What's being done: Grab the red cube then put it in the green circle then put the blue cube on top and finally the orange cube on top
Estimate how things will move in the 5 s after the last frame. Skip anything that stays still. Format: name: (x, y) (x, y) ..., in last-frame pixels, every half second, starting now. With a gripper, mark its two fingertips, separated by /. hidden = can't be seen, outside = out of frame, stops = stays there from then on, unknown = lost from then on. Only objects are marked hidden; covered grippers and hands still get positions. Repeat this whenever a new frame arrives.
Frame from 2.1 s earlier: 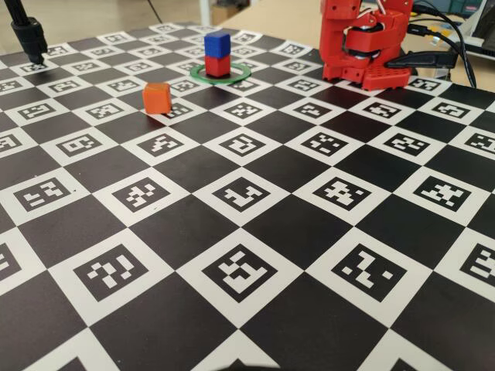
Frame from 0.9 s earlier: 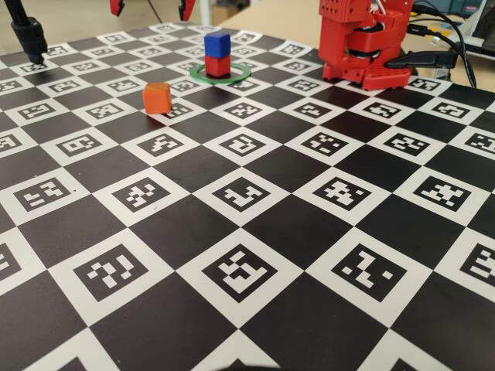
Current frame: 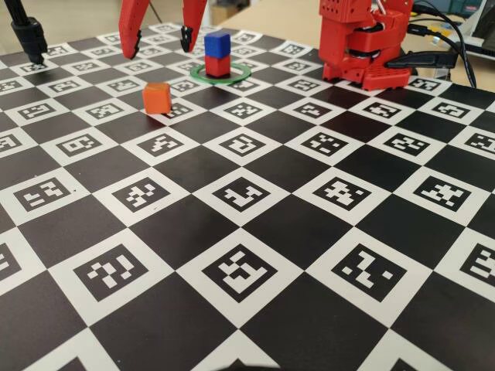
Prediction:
orange cube: (157, 98) (157, 98) (157, 98) (157, 98) (157, 98) (157, 98) (157, 98) (159, 98) (163, 99) (170, 80) (172, 23)
red robot gripper: (131, 59)/(187, 52) (127, 87)/(182, 80) (126, 97)/(180, 89) (127, 102)/(184, 95) (128, 105)/(187, 100) (124, 102)/(184, 101) (123, 100)/(183, 101) (131, 101)/(183, 101) (143, 103)/(181, 102) (155, 88)/(187, 82) (156, 32)/(188, 28)

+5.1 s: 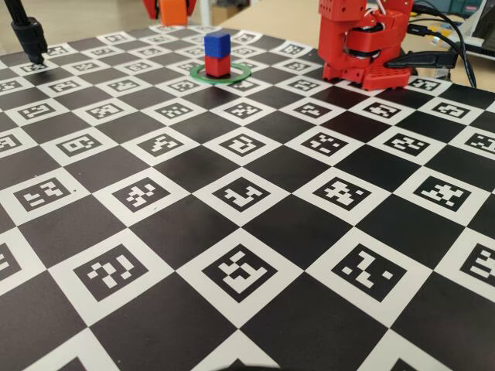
orange cube: (172, 11) hidden hidden hidden hidden (211, 0) (207, 0) (210, 3) (216, 11) (216, 13) (217, 17)
red robot gripper: (155, 19)/(188, 15) outside outside outside outside outside outside (195, 8)/(218, 3) (201, 19)/(224, 12) (202, 21)/(224, 15) (203, 25)/(225, 19)

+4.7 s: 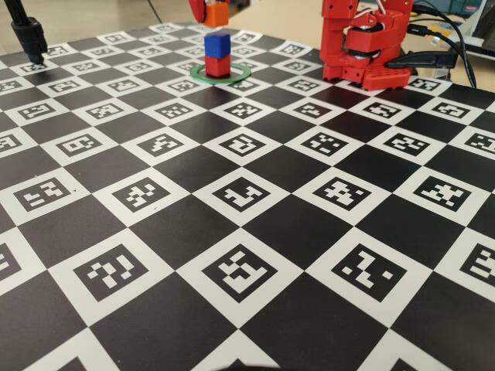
red robot gripper: (202, 22)/(224, 16) (203, 27)/(225, 21) (203, 29)/(225, 23) (200, 31)/(226, 24) (196, 33)/(228, 24) (194, 34)/(231, 25) outside outside outside (216, 23)/(212, 21) (233, 40)/(230, 38)

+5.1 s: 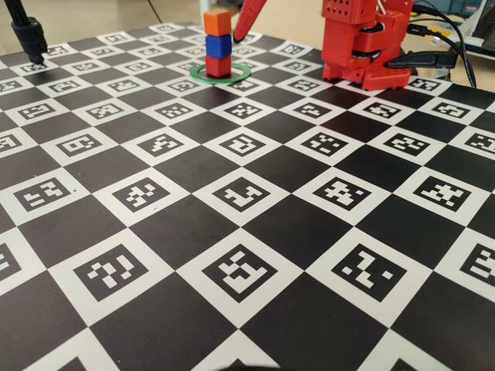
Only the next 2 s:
red robot gripper: (237, 43)/(234, 41) (274, 83)/(270, 81) (282, 96)/(279, 94) (298, 99)/(292, 98) (298, 99)/(292, 98)

